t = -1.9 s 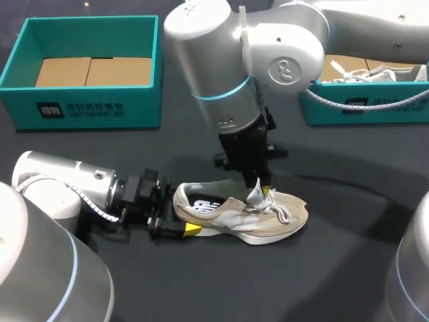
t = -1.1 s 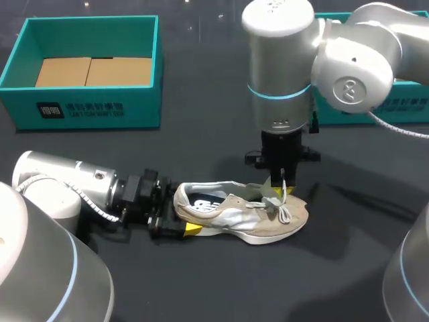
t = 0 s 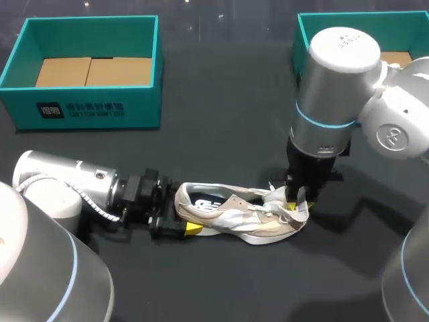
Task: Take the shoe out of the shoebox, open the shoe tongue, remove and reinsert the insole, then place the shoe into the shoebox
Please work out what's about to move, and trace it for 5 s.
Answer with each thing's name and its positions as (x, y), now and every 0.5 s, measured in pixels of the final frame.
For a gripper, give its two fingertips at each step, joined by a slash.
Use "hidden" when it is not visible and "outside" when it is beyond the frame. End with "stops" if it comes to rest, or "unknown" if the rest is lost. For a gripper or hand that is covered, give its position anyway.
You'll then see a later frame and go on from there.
robot's right gripper: (293, 208)/(300, 208) (303, 202)/(328, 202) (302, 181)/(327, 180) (257, 152)/(268, 149) (212, 161)/(213, 161) (201, 171)/(201, 170) (208, 176)/(208, 175) (212, 193)/(212, 193) (215, 198)/(215, 198) (212, 198)/(212, 198) (212, 205)/(212, 205)

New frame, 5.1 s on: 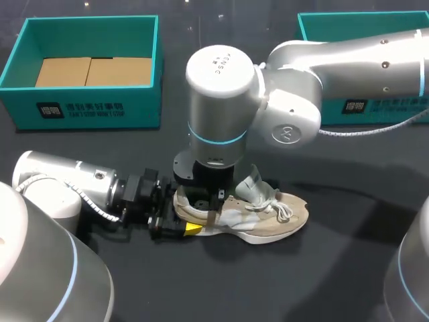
black insole with white logo: (243, 213) (243, 213) (243, 213) (243, 214) (243, 214) (245, 214) (247, 209) (239, 205) (232, 204) (224, 202) (223, 202)
robot's right gripper: (216, 207)/(216, 207) (234, 206)/(234, 206) (235, 215)/(237, 200) (230, 222)/(232, 208) (231, 223)/(231, 221) (233, 222)/(233, 220) (241, 210)/(240, 208) (228, 203)/(227, 200) (212, 200)/(211, 197) (213, 203)/(205, 183) (210, 198)/(202, 182)

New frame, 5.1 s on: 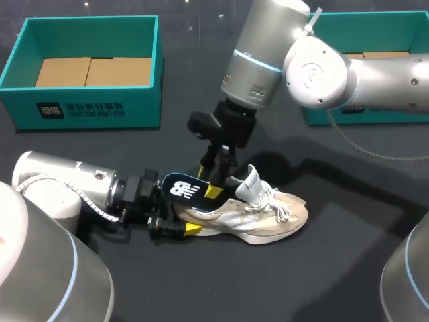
black insole with white logo: (223, 202) (223, 202) (221, 201) (219, 200) (203, 190) (187, 180) (185, 169) (193, 154) (204, 132) (230, 116) (253, 118)
robot's right gripper: (209, 199)/(202, 184) (203, 201)/(200, 192) (203, 203)/(202, 198) (198, 200)/(198, 199) (184, 197)/(184, 196) (168, 187)/(168, 185) (173, 169)/(172, 167) (169, 138)/(169, 136) (189, 126)/(188, 124) (227, 104)/(226, 103) (241, 104)/(241, 103)

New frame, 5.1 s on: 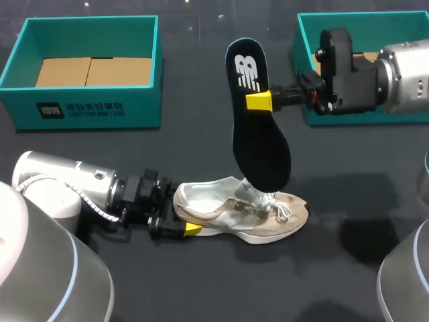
black insole with white logo: (258, 119) (275, 127) (286, 135) (289, 137) stops
robot's left gripper: (205, 200)/(201, 228) (205, 200)/(201, 228) (205, 200)/(201, 228) (205, 200)/(201, 228) (200, 198)/(197, 228) (185, 194)/(179, 225) (176, 194)/(165, 226) (177, 191)/(165, 223) (170, 176)/(164, 206) (179, 170)/(174, 201) (199, 160)/(195, 191)
robot's right gripper: (245, 103)/(245, 102) (267, 111)/(267, 110) (271, 121)/(271, 119) (280, 119)/(280, 118) stops

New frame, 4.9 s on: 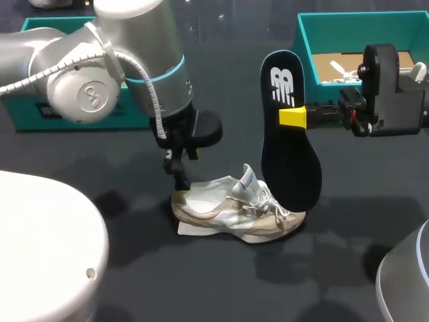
beige and white sneaker: (238, 210) (238, 210) (238, 210) (238, 210) (237, 211) (231, 205) (225, 202) (215, 199) (211, 204) (206, 212) (207, 213)
robot's left gripper: (193, 162)/(188, 192) (219, 162)/(217, 192) (225, 178)/(224, 197) (225, 189)/(224, 201) (224, 199)/(224, 200) (222, 188)/(221, 189) (222, 184)/(221, 184) (218, 179)/(217, 179) (220, 185)/(219, 185) (217, 192)/(215, 192) (218, 195)/(217, 195)

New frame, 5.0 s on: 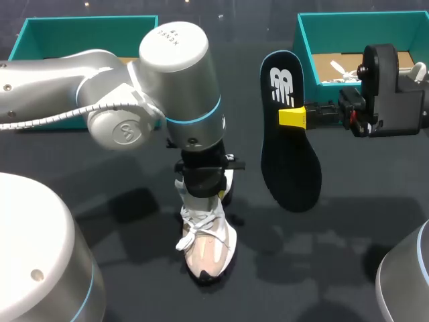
black insole with white logo: (290, 134) (290, 134) (290, 134) (290, 134) (290, 134) (290, 134) (293, 131) (300, 114) (293, 106) (288, 108) (283, 106)
robot's left gripper: (218, 195)/(217, 195) (229, 195)/(217, 195) (254, 175)/(218, 182) (243, 143)/(209, 156) (238, 137)/(206, 153) (247, 105)/(224, 128) (239, 94)/(224, 122) (222, 78)/(220, 111) (222, 83)/(219, 116) (226, 78)/(223, 111) (235, 80)/(230, 114)
robot's right gripper: (278, 118)/(277, 117) (278, 118)/(277, 117) (278, 118)/(277, 117) (278, 118)/(277, 117) (278, 118)/(277, 117) (278, 118)/(277, 117) (278, 117)/(278, 116) (291, 87)/(291, 87) (285, 76)/(285, 77) (279, 81)/(279, 82) (268, 73)/(268, 75)

